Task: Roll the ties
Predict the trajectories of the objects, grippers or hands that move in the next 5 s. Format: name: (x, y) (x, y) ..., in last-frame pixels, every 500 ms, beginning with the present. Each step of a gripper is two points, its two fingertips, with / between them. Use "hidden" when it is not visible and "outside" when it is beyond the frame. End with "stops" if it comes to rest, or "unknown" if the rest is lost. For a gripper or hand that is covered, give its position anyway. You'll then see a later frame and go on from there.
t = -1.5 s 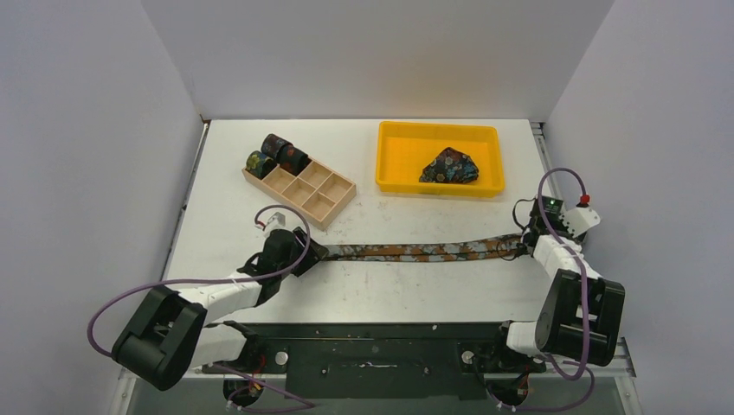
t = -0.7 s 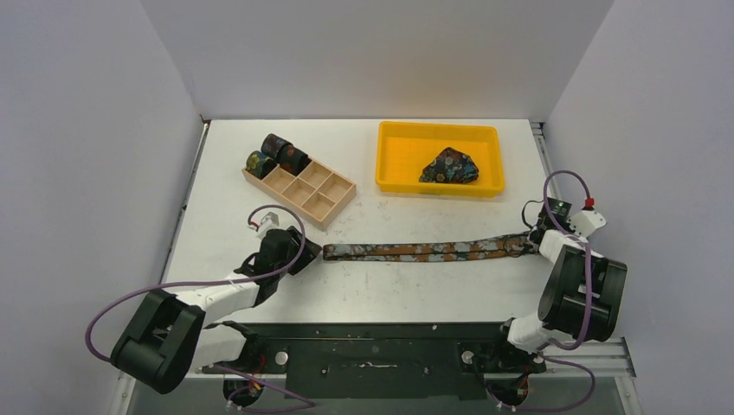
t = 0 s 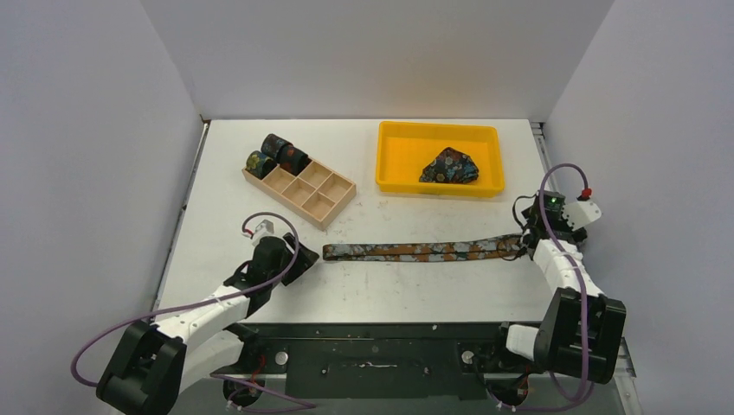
left gripper: (319, 255)/(314, 260) (319, 255)/(315, 261) (320, 256)/(315, 262) (320, 258)/(315, 263) (319, 259)/(315, 265) (319, 261)/(314, 267) (334, 253)/(329, 259) (332, 251)/(328, 258) (331, 250)/(325, 256) (329, 246)/(323, 253) (323, 247)/(319, 253)
right gripper: (528, 234)/(526, 248) (531, 234)/(529, 247) (534, 234)/(533, 247) (530, 226)/(530, 239) (516, 205)/(519, 220) (502, 184)/(507, 201) (438, 223)/(442, 238) (409, 246)/(413, 260) (390, 247)/(394, 262) (370, 243)/(372, 259) (367, 242)/(370, 257)

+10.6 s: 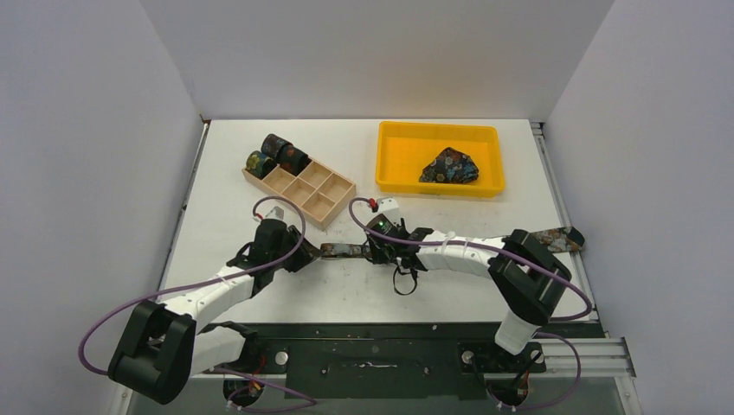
left gripper: (321, 251)/(318, 256) (324, 249)/(319, 254) (327, 247)/(321, 252) (326, 241)/(320, 249) (323, 241)/(317, 248) (317, 246)/(311, 252) (305, 243)/(301, 252) (288, 234)/(286, 247) (290, 226)/(308, 250) (293, 232)/(314, 255) (291, 224)/(311, 249)
right gripper: (367, 244)/(372, 261) (373, 245)/(377, 261) (378, 246)/(382, 261) (358, 244)/(364, 254) (343, 244)/(350, 252) (349, 245)/(357, 254) (356, 238)/(364, 250) (363, 223)/(371, 239) (354, 226)/(361, 239) (338, 240)/(344, 251) (337, 243)/(343, 254)

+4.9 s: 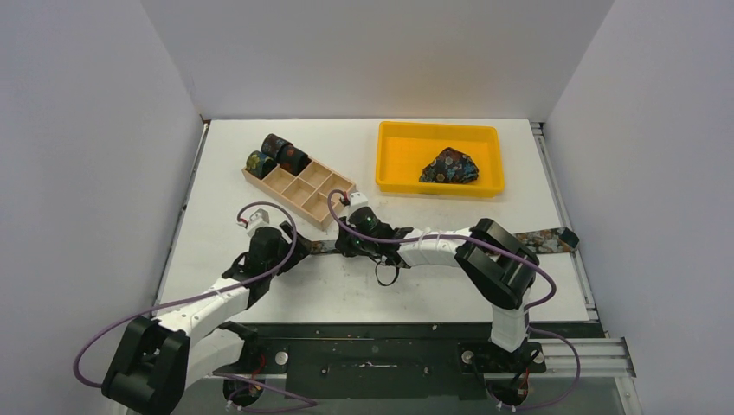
left gripper: (290, 225)/(310, 250) (296, 223)/(316, 247) (301, 221)/(319, 243) (300, 218)/(319, 241) (298, 220)/(315, 242) (299, 220)/(315, 242) (304, 217)/(320, 240) (304, 216)/(322, 238) (301, 216)/(320, 238) (311, 233)/(315, 242) (320, 234)/(320, 242)

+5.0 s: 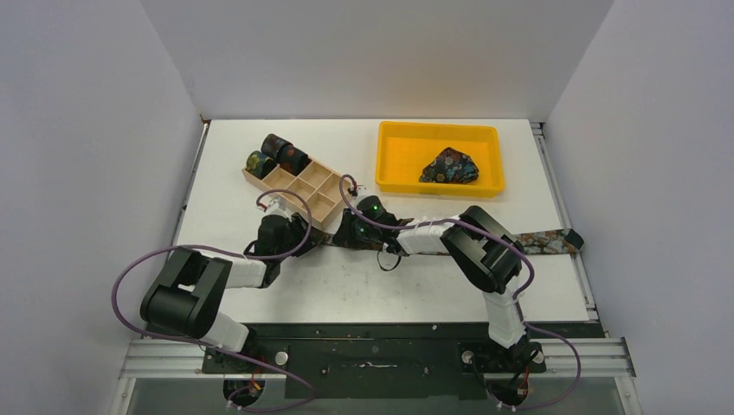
orange and grey floral tie: (453, 245) (452, 245) (449, 246) (446, 247) (442, 248) (437, 249) (437, 248) (442, 248) stops
left gripper: (320, 234)/(320, 242) (318, 240)/(318, 248) (317, 248)/(316, 255) (314, 253)/(312, 261) (314, 257)/(312, 264) (320, 255)/(318, 263) (324, 253)/(321, 261) (321, 253)/(320, 261) (321, 252)/(320, 260) (326, 248)/(324, 256) (334, 246)/(332, 255)
right gripper: (331, 238)/(338, 245) (336, 240)/(343, 247) (342, 242)/(349, 250) (337, 247)/(343, 256) (328, 252)/(334, 261) (321, 254)/(327, 263) (324, 253)/(330, 263) (325, 254)/(332, 262) (326, 258)/(334, 265) (333, 254)/(341, 260) (346, 250)/(354, 256)

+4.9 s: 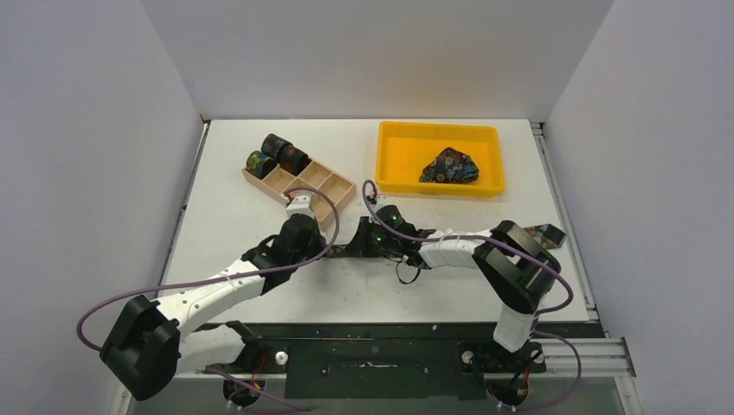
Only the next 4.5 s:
left gripper: (333, 246)/(330, 255) (347, 246)/(345, 255) (362, 246)/(359, 256) (360, 232)/(358, 251) (326, 222)/(338, 249) (304, 219)/(326, 247) (309, 219)/(331, 246) (317, 225)/(333, 248) (324, 236)/(330, 249) (325, 241)/(327, 251)
right gripper: (343, 250)/(351, 256) (364, 250)/(371, 257) (385, 250)/(392, 259) (382, 247)/(389, 257) (357, 243)/(364, 254) (343, 242)/(350, 253) (349, 244)/(355, 255) stops

